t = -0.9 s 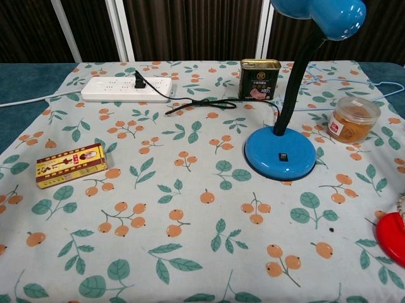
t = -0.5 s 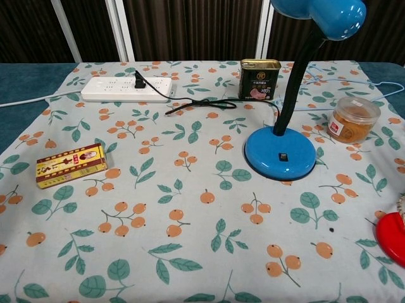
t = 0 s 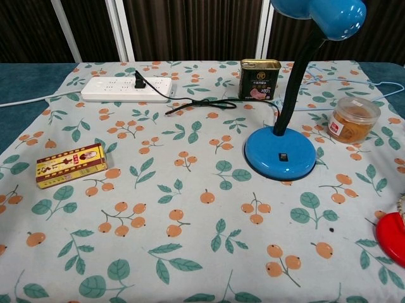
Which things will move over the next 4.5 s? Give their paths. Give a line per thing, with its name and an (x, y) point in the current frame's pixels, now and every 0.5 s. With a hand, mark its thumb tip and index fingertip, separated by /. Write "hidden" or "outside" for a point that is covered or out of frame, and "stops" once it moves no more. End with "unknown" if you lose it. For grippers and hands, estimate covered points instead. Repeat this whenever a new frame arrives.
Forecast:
five-fingered robot hand: outside outside (385, 189)/(349, 126) (336, 200)/(302, 144) (316, 204)/(284, 155) (315, 204)/(281, 157) (315, 206)/(281, 157) (316, 208)/(281, 157) (316, 198)/(284, 148) (373, 160)/(339, 99)

